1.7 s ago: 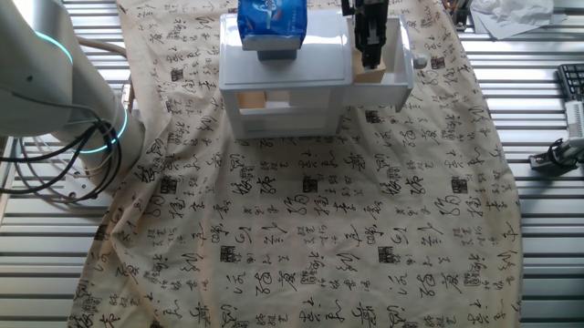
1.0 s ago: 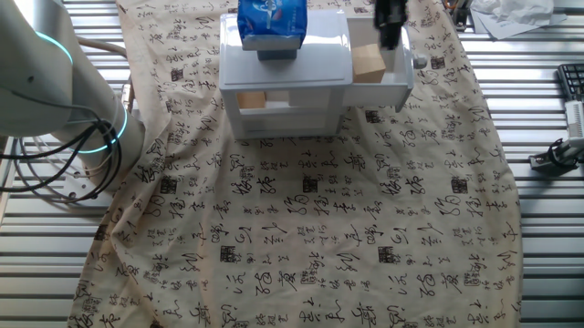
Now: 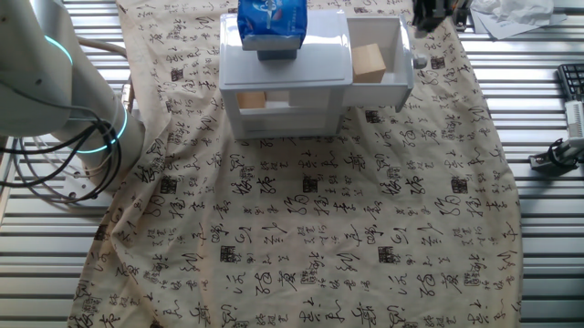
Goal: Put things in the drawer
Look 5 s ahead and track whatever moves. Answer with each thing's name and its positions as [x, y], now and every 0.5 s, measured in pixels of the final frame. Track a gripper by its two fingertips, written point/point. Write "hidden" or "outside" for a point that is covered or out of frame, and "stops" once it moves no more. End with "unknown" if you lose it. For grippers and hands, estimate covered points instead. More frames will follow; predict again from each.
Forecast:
gripper: [419, 26]/[420, 35] [426, 34]/[429, 43] [429, 36]/[433, 54] [426, 37]/[432, 62] [427, 37]/[432, 62] [426, 43]/[429, 60] [426, 43]/[429, 60] [425, 43]/[431, 59] [425, 43]/[430, 60] [427, 46]/[429, 62] [428, 43]/[432, 67]

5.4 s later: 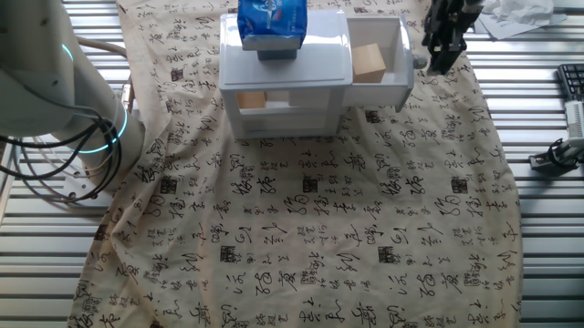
white plastic drawer with gray knob: [354, 62] [354, 62] [354, 62] [354, 62] [354, 62] [354, 62] [353, 62] [352, 62] [349, 62] [343, 62] [340, 62]
wooden block: [368, 65] [368, 65] [368, 65] [368, 65] [368, 65] [368, 65] [367, 65] [366, 65] [363, 65] [358, 65] [355, 65]
gripper: [427, 46]/[431, 72] [425, 49]/[429, 74] [420, 52]/[423, 77] [415, 53]/[418, 78] [413, 52]/[415, 78] [413, 52]/[415, 78] [413, 52]/[414, 77] [413, 50]/[414, 76] [409, 46]/[410, 71] [404, 46]/[405, 71] [400, 45]/[401, 69]

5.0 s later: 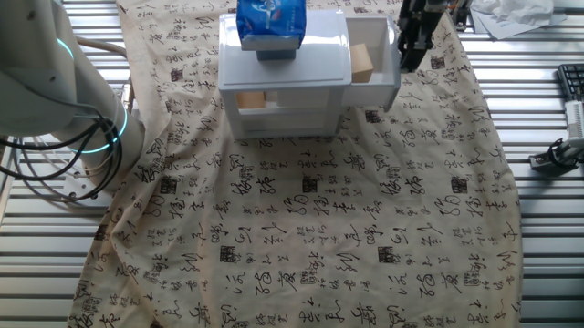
white plastic drawer with gray knob: [340, 62] [334, 62] [331, 62] [330, 62] [324, 62] [316, 61] [308, 61] [299, 61] [294, 61] [290, 61] [289, 61]
wooden block: [355, 65] [349, 65] [347, 65] [345, 65] [343, 65] hidden hidden hidden hidden hidden hidden
gripper: [401, 44]/[402, 69] [395, 43]/[396, 68] [391, 44]/[392, 68] [390, 44]/[391, 68] [385, 42]/[386, 67] [378, 41]/[379, 65] [369, 40]/[370, 65] [361, 40]/[363, 64] [356, 39]/[358, 63] [352, 39]/[353, 63] [349, 38]/[351, 63]

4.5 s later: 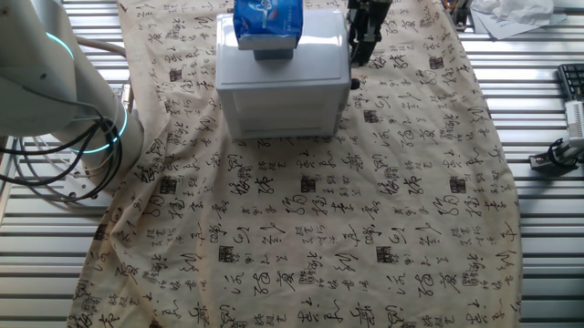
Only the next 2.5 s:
gripper: [351, 38]/[353, 63] [348, 38]/[350, 62] [347, 38]/[349, 62] [372, 36]/[375, 61] [414, 33]/[419, 57] [420, 30]/[428, 54]

